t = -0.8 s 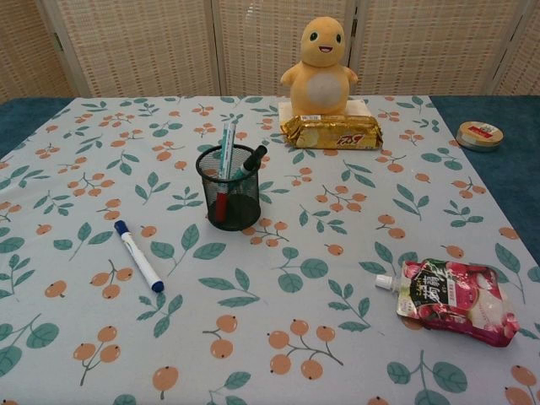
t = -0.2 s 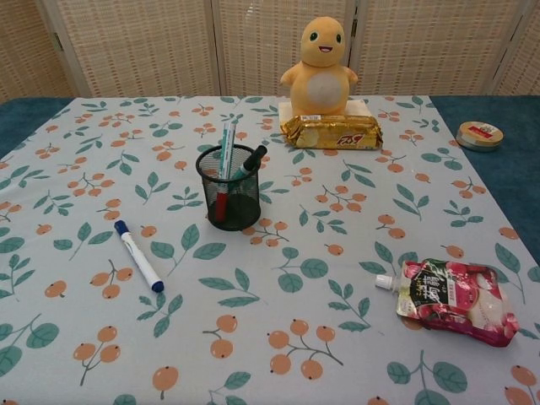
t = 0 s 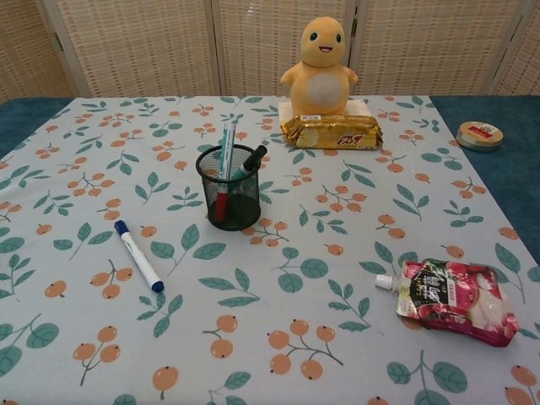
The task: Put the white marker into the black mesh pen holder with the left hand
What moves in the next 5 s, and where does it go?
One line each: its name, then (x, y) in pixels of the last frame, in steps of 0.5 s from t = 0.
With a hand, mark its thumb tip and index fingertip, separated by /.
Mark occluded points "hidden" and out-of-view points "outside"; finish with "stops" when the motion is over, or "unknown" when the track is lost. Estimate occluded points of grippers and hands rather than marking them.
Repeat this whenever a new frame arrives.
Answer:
white marker with blue cap: (139, 256) (139, 256) (139, 256) (139, 256) (139, 256) (139, 256) (139, 256) (135, 262) (91, 176) (136, 105) (183, 54)
left hand: outside outside (101, 241)/(118, 219) (116, 259)/(130, 246) (138, 265)/(155, 255) (143, 272)/(162, 266) (142, 274)/(163, 273) (138, 278)/(159, 276) (111, 199)/(122, 183) (147, 89)/(148, 81) (188, 8)/(179, 6)

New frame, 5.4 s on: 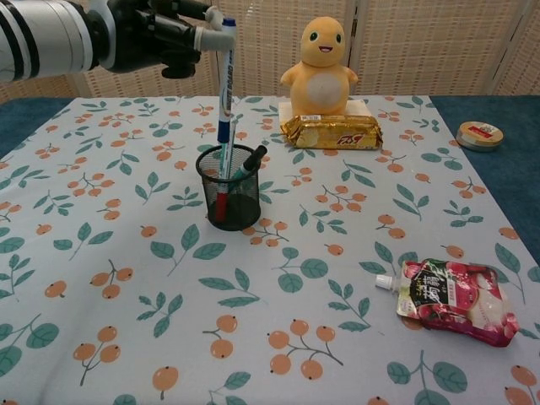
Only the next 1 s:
white marker with blue cap: (226, 80) (230, 114) (225, 172)
left hand: (233, 42)/(222, 30) (238, 81)/(229, 68) (226, 116)/(236, 72)

